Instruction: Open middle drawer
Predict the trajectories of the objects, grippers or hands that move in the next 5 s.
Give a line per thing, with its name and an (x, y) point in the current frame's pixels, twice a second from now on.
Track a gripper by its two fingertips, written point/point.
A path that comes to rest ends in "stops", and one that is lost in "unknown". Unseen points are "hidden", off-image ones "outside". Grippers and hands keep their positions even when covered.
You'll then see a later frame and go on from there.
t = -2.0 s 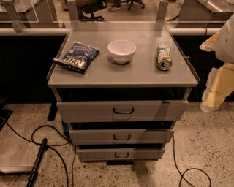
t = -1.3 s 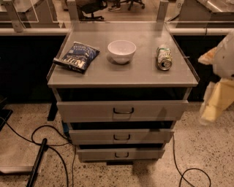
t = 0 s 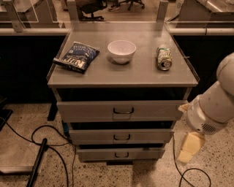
robot gripper: (179, 108)/(180, 163) (171, 115)/(169, 165) (165, 123)/(160, 170) (158, 130)/(152, 175) (155, 132)/(148, 176) (154, 134)/(146, 176) (152, 136)/(141, 174) (151, 135)/(140, 172) (146, 132)/(136, 167) (143, 129)/(132, 163) (141, 128)/(130, 159)

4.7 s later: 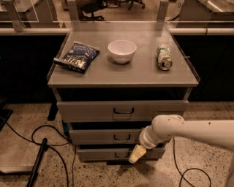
gray drawer with black handle: (121, 134) (121, 134) (121, 134) (121, 134) (121, 135) (121, 139) (121, 141) stops
robot gripper: (142, 129)/(131, 162) (141, 127)/(129, 157) (139, 127)/(127, 154) (138, 128)/(125, 155) (137, 130)/(125, 160) (139, 136)/(129, 165) (141, 139)/(132, 170) (143, 139)/(134, 171) (144, 137)/(134, 170) stops

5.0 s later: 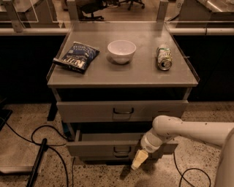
gray drawer with black handle: (121, 142) (121, 144) (121, 147) (122, 150) (122, 152) (122, 152) stops
robot gripper: (143, 138)/(133, 168) (143, 142)/(136, 173) (146, 147)/(140, 179) (150, 152)/(145, 185) (153, 154)/(147, 186) (155, 157)/(151, 186) (158, 159)/(155, 186) (157, 157)/(154, 186) (149, 151)/(143, 186) (143, 151)/(136, 186) (143, 156)/(137, 186)

